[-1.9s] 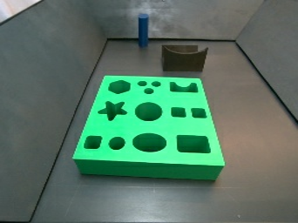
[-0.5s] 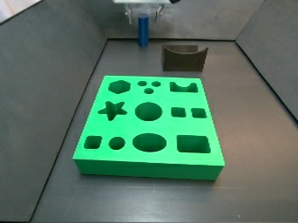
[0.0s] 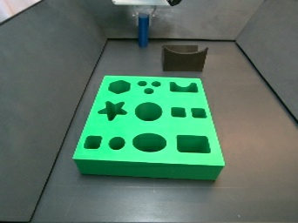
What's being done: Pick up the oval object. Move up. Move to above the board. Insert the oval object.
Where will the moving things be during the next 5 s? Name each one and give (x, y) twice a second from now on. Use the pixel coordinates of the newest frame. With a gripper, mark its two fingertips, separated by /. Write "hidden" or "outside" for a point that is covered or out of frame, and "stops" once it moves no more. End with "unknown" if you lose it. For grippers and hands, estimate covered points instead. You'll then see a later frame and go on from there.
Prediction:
blue oval peg: (143, 30) (145, 28) (146, 25) (146, 16) (137, 2) (135, 0) (133, 0) (135, 0) (135, 0) stops
gripper: (150, 25)/(139, 25) (151, 26)/(140, 26) (153, 26)/(142, 26) (153, 11)/(142, 11) outside outside outside outside outside outside outside

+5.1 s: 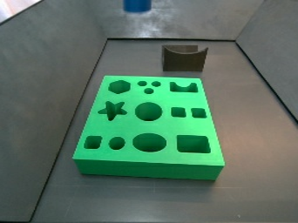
blue oval peg: (137, 0) (140, 1) (150, 22) (155, 34) (154, 55) (151, 80) (149, 92) (146, 101) (145, 110) (151, 116) (157, 122)
gripper: outside outside outside (179, 19)/(150, 14) (175, 47)/(154, 37) (167, 80)/(151, 66) (159, 95)/(153, 78) (157, 103)/(153, 85) (152, 116)/(149, 97) (154, 125)/(152, 106) (171, 136)/(167, 117)

